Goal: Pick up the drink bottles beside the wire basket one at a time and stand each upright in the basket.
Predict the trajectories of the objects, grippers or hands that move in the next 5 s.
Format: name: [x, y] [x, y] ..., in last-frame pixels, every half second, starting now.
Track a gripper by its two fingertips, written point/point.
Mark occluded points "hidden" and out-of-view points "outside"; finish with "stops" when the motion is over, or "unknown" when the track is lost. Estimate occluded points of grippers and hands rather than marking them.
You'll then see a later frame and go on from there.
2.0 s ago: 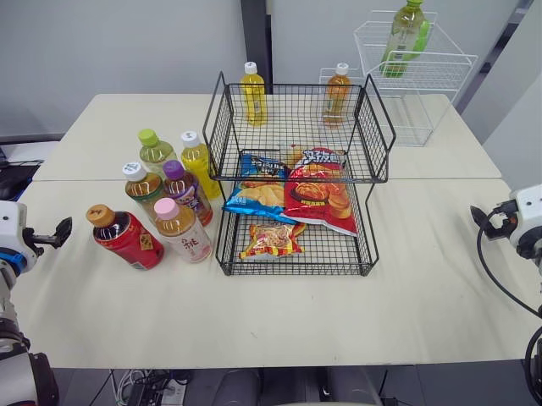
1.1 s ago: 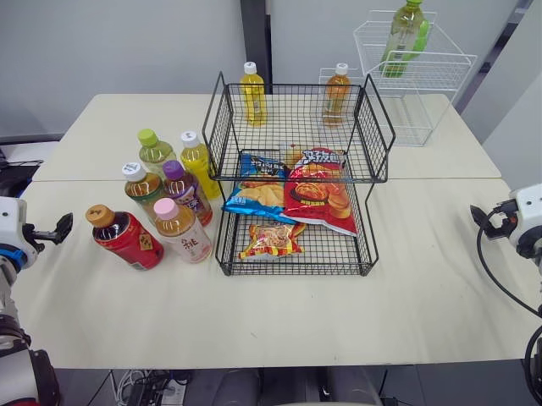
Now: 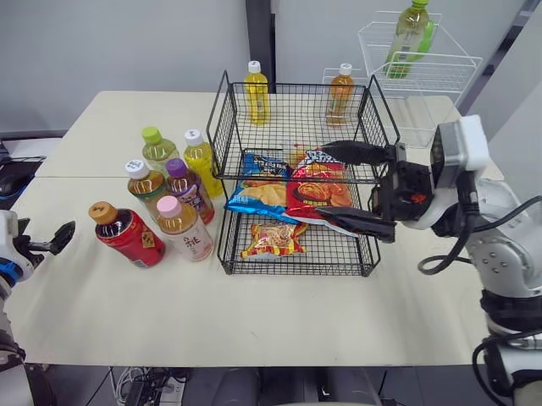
red-label bottle with orange cap: [127, 239] [127, 239] [127, 239] [127, 239] [126, 239] [94, 215] [98, 115] [201, 45] [291, 72] [344, 89] [339, 89]
green-label tea bottle with white cap: [152, 196] [152, 196] [152, 196] [152, 196] [152, 196] [152, 196] [151, 195] [148, 194] [145, 196] [142, 197] [138, 199]
pale green bottle with green cap: [162, 162] [162, 162] [162, 162] [162, 162] [162, 162] [162, 159] [161, 157] [159, 156] [155, 158] [152, 160] [148, 161]
left gripper: [30, 218]/[75, 222] [10, 257]/[58, 262] [52, 228]/[98, 235] [93, 199]/[138, 208] [105, 196]/[136, 201] [76, 164]/[96, 167] [70, 57]/[92, 61] [179, 6]/[202, 8] [298, 20]/[317, 28] [327, 23]/[347, 35] [221, 12]/[252, 22]
right gripper: [315, 210]/[321, 148] [289, 214]/[290, 150] [288, 209]/[289, 147] [286, 205]/[289, 144] [289, 205]/[291, 145] [289, 204]/[292, 144] [299, 179]/[318, 125] [325, 156]/[361, 111] [341, 152]/[386, 113] [344, 150]/[392, 113] [327, 152]/[367, 110]

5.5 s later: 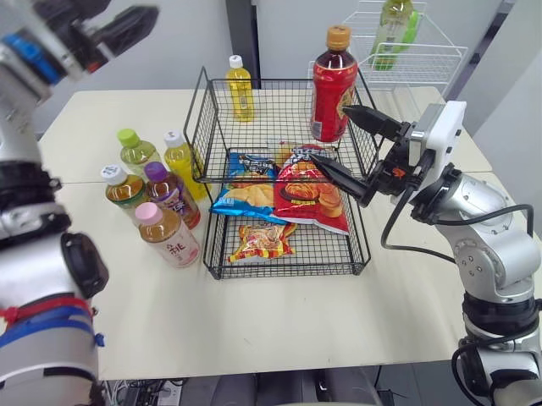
red-label bottle with orange cap: [334, 89] [342, 91] [346, 92] [346, 92] [346, 92] [348, 92] [351, 92] [355, 92] [345, 89] stops
green-label tea bottle with white cap: [134, 200] [145, 195] [150, 194] [150, 195] [150, 195] [142, 167] [128, 121] [113, 74] [248, 59] [297, 76] [299, 83]
pale green bottle with green cap: [145, 162] [156, 159] [161, 158] [160, 159] [159, 159] [161, 158] [163, 157] [165, 156] [154, 158] hidden hidden
peach tea bottle with pink cap: [169, 236] [178, 231] [182, 230] [181, 230] [181, 231] [181, 230] [183, 229] [185, 228] [177, 233] stops
purple-label bottle with purple cap: [174, 196] [182, 193] [185, 191] [185, 192] [185, 193] [186, 192] [188, 191] [190, 190] [181, 194] stops
yellow bottle with white cap: [185, 167] [196, 164] [200, 164] [199, 164] [198, 165] [200, 164] [202, 163] [204, 162] [194, 164] stops
left gripper: [114, 0]/[158, 9] [33, 186]/[68, 192] [25, 239]/[58, 246] [66, 204]/[101, 212] [106, 169]/[144, 179] [114, 119]/[148, 129] [99, 60]/[127, 68] [85, 0]/[106, 8] [247, 0]/[265, 1] [305, 18]/[324, 29] [246, 7]/[283, 28]
right gripper: [310, 155]/[342, 108] [282, 181]/[297, 129] [274, 188]/[285, 135] [278, 183]/[294, 131] [283, 177]/[303, 127] [286, 170]/[309, 121] [288, 163]/[314, 114] [290, 155]/[319, 107] [314, 146]/[354, 101] [324, 146]/[367, 103] [322, 146]/[364, 104]

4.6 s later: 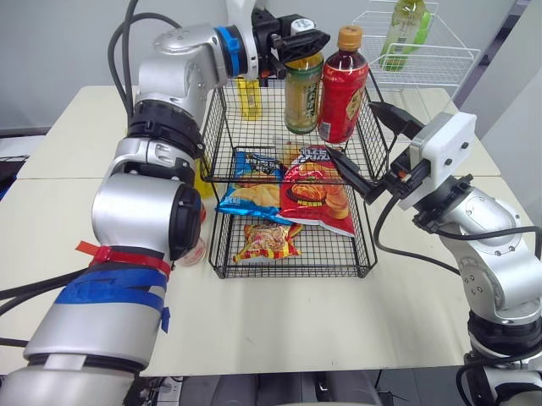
pale green bottle with green cap: hidden hidden [151, 160] [158, 158] [160, 158] [161, 158] [158, 159] [156, 147] [143, 85] [150, 36] [226, 46]
left gripper: [312, 23]/[330, 36] [198, 8]/[239, 27] [33, 89]/[84, 99] [14, 194]/[62, 198] [50, 165]/[96, 169] [89, 139]/[133, 143] [138, 125]/[172, 131] [146, 115]/[164, 117] [128, 51]/[149, 52] [135, 0]/[158, 0] [225, 3]/[245, 6]
right gripper: [325, 146]/[368, 103] [318, 147]/[358, 103] [291, 154]/[320, 108] [271, 165]/[293, 115] [272, 165]/[294, 114] [274, 164]/[297, 112] [280, 160]/[306, 108] [281, 157]/[310, 105] [282, 154]/[312, 103] [286, 150]/[316, 101] [293, 146]/[326, 102]

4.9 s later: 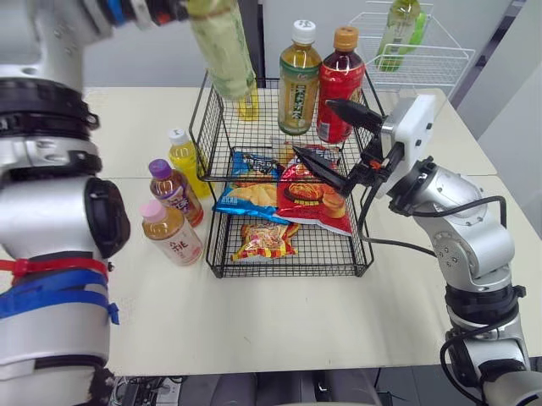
green-label tea bottle with white cap: [298, 82] [298, 82] [297, 82] [293, 83] [302, 86] [309, 89] stops
pale green bottle with green cap: [220, 39] [248, 75] [254, 78] [250, 79] [259, 81] [267, 83] stops
peach tea bottle with pink cap: [172, 234] [172, 234] [171, 235] [169, 235] [177, 232] [184, 229] [182, 230] [181, 230] [174, 175] [166, 106] [188, 71]
purple-label bottle with purple cap: [177, 195] [177, 195] [176, 195] [174, 195] [182, 193] stops
yellow bottle with white cap: [190, 165] [190, 165] [189, 165] [186, 167] [195, 165] stops
left gripper: [218, 0]/[239, 0] [249, 17]/[268, 29] [209, 29]/[245, 50] [131, 63]/[168, 80] [105, 157]/[146, 174] [97, 229]/[142, 246] [152, 194]/[191, 214] [170, 194]/[191, 204] [156, 130]/[177, 135] [135, 49]/[162, 51] [157, 1]/[185, 7]
right gripper: [293, 146]/[325, 101] [295, 147]/[330, 102] [293, 152]/[325, 106] [286, 162]/[310, 114] [274, 194]/[283, 138] [264, 218]/[262, 157] [266, 206]/[271, 145] [269, 201]/[277, 142] [275, 187]/[289, 130] [282, 171]/[302, 117] [295, 160]/[322, 108]

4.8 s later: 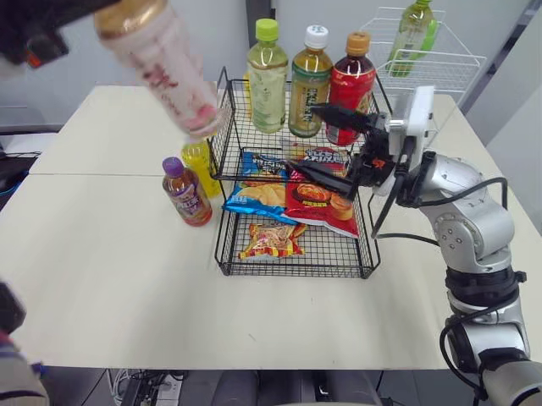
peach tea bottle with pink cap: [161, 64] [229, 82] [296, 100] [351, 114] stops
purple-label bottle with purple cap: [186, 193] [185, 193] [184, 193] [184, 194] [187, 193] [190, 193] [190, 193] [188, 193] [186, 194] [195, 141] [204, 89]
left gripper: [123, 0]/[152, 0] [208, 2]/[235, 18] [293, 5]/[317, 36] [339, 25]/[363, 66] [230, 114]/[264, 144] [121, 204]/[164, 222] [98, 221]/[141, 233] [133, 190]/[169, 200] [167, 160]/[197, 167] [175, 103]/[204, 108] [184, 46]/[211, 48]
right gripper: [286, 162]/[310, 108] [309, 157]/[340, 108] [331, 153]/[370, 108] [343, 153]/[385, 109] [312, 168]/[342, 119] [281, 183]/[299, 129] [270, 186]/[286, 131] [274, 182]/[292, 128] [277, 178]/[299, 124] [280, 171]/[305, 118] [284, 164]/[311, 112]

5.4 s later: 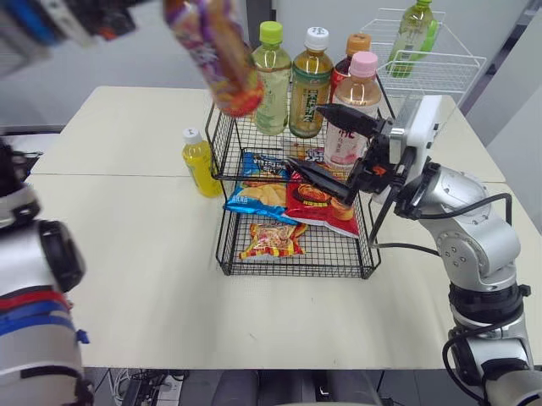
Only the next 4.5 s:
pale green bottle with green cap: [271, 81] [265, 80] [260, 79] [260, 79] [270, 82] [275, 83] [272, 83] stops
purple-label bottle with purple cap: [212, 47] [259, 77] [306, 107] [305, 108] [312, 110] [316, 111] [313, 110] stops
yellow bottle with white cap: [202, 164] [197, 165] [192, 165] [192, 165] [201, 164] [205, 164] [202, 163] [198, 162] [194, 161] [160, 50]
left gripper: [191, 0]/[216, 0] [244, 19]/[268, 35] [298, 38]/[321, 70] [155, 83]/[191, 102] [86, 172]/[128, 181] [121, 167]/[161, 174] [157, 130]/[191, 136] [169, 126]/[195, 131] [181, 122]/[199, 126] outside
right gripper: [286, 158]/[316, 107] [301, 156]/[335, 107] [315, 155]/[353, 107] [284, 182]/[307, 128] [263, 201]/[274, 144] [264, 194]/[279, 139] [273, 182]/[294, 129] [279, 178]/[303, 125] [285, 174]/[312, 122] [286, 161]/[317, 109]

